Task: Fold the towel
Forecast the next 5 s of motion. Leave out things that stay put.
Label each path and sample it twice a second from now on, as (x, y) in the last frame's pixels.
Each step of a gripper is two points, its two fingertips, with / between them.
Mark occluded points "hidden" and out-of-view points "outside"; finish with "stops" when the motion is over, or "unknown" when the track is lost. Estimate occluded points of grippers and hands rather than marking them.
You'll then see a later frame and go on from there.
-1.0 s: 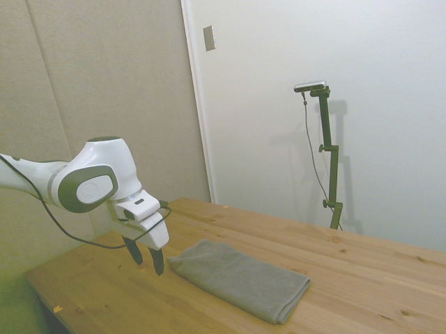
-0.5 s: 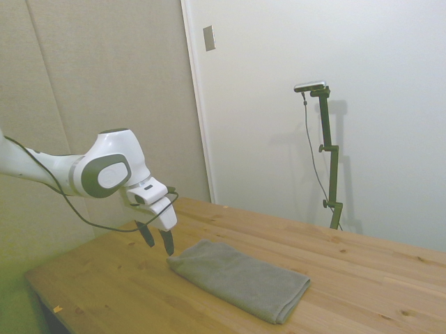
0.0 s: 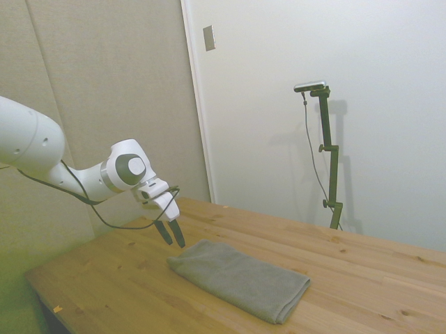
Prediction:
gray towel: (241, 280) (241, 280) (241, 280) (241, 280) (241, 280) (241, 280) (241, 280) (242, 278) (246, 276) (253, 277) (261, 278)
gripper: (183, 245)/(171, 242) (192, 242)/(181, 242) (191, 245)/(180, 246) (195, 251)/(184, 252) (201, 253)/(189, 254) (200, 256)/(189, 257) (197, 259)/(193, 259) (196, 254)/(195, 254) (205, 238)/(205, 238) (228, 243)/(228, 243) (252, 242)/(252, 242)

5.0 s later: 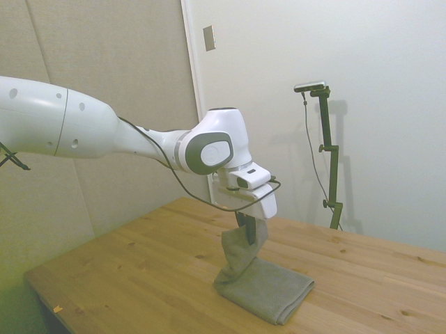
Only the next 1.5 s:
gray towel: (261, 278) (266, 285) (272, 293) (271, 295)
gripper: (252, 242)/(252, 242) (265, 263)/(265, 263) (276, 280)/(276, 279) (282, 276)/(273, 269)

